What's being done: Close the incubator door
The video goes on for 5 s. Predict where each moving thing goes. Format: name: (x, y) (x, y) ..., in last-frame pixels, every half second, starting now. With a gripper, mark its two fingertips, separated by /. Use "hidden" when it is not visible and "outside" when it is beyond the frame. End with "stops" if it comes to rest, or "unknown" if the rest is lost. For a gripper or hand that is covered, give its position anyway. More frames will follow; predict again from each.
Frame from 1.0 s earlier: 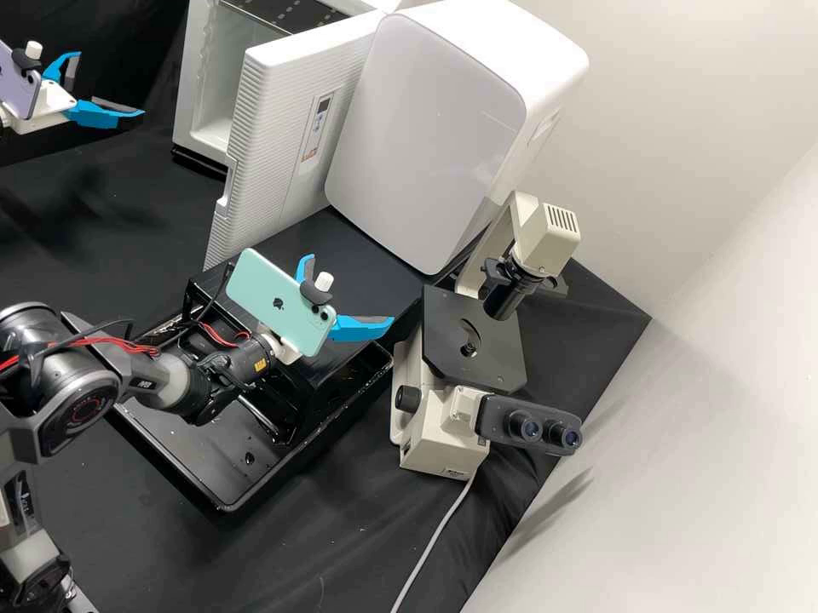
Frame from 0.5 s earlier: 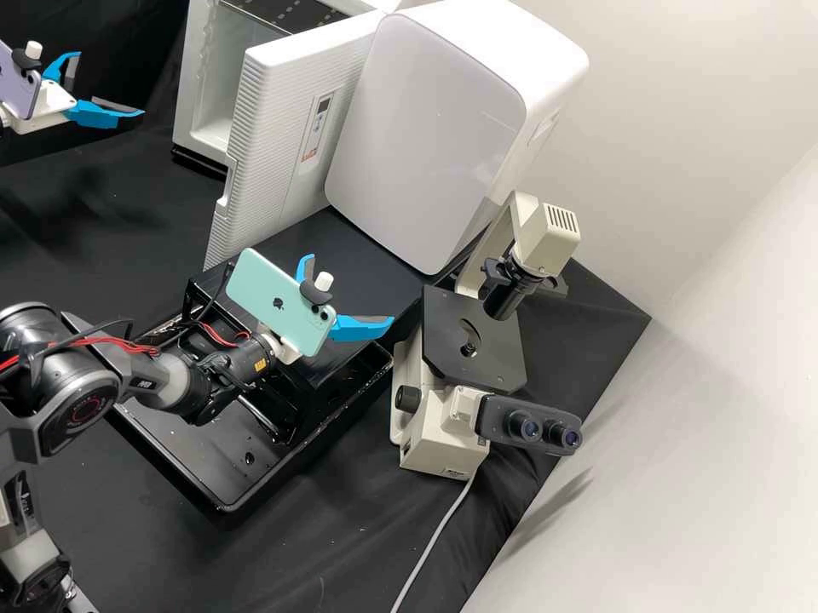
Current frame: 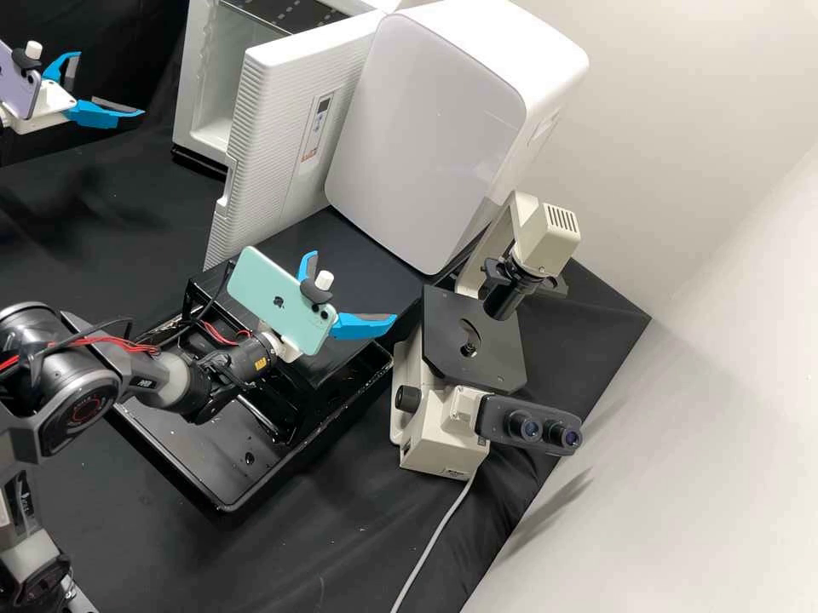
white ribbed incubator door: (289, 137) (289, 137) (289, 137) (289, 137) (289, 137) (289, 137) (289, 137) (277, 127) (262, 115) (256, 105) (258, 99)
robot's right gripper: (381, 308)/(347, 276) (381, 279)/(345, 249) (388, 226)/(349, 201) (407, 188)/(369, 167) (407, 161)/(369, 144) (390, 140)/(352, 125) (361, 124)/(321, 111) (323, 86)/(277, 75) (283, 61)/(234, 52) (304, 74)/(258, 63) (305, 53)/(261, 46)

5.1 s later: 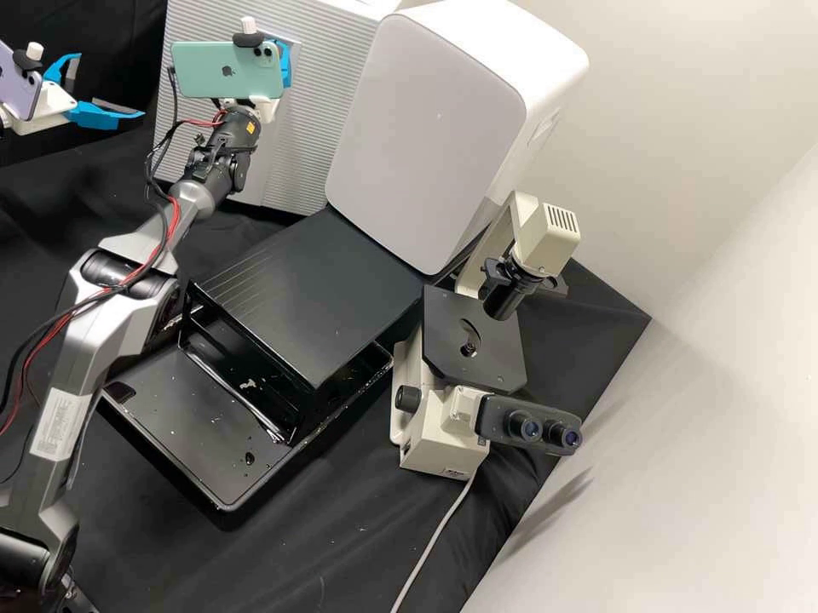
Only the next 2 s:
robot's right gripper: (308, 51)/(264, 45) (316, 46)/(273, 42) (299, 63)/(257, 59) (294, 42)/(246, 34) (295, 78)/(248, 66)

